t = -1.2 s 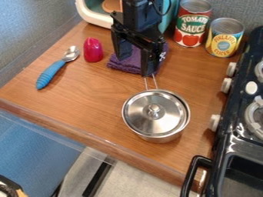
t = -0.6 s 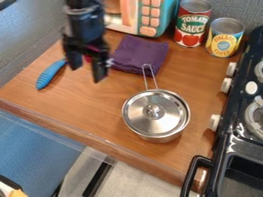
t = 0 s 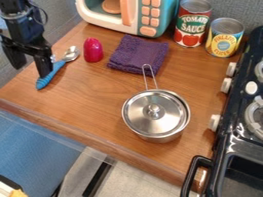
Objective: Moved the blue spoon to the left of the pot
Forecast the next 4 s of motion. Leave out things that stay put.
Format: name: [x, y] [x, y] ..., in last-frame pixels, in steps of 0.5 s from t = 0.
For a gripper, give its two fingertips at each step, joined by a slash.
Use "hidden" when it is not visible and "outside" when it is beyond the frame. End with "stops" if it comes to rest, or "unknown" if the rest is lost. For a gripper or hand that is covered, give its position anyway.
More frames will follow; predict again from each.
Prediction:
blue-handled spoon: [58, 67] [57, 67] [53, 66] [48, 66] [48, 66] [47, 66] [58, 69] [89, 72] [120, 74]
black robot gripper: [19, 68]/[44, 77] [21, 67]/[45, 74] [26, 71]/[47, 76] [25, 71]/[49, 77] [28, 70]/[51, 75] [34, 75]/[52, 78] [47, 76]/[59, 79] [76, 79]/[89, 84] [106, 82]/[119, 88]

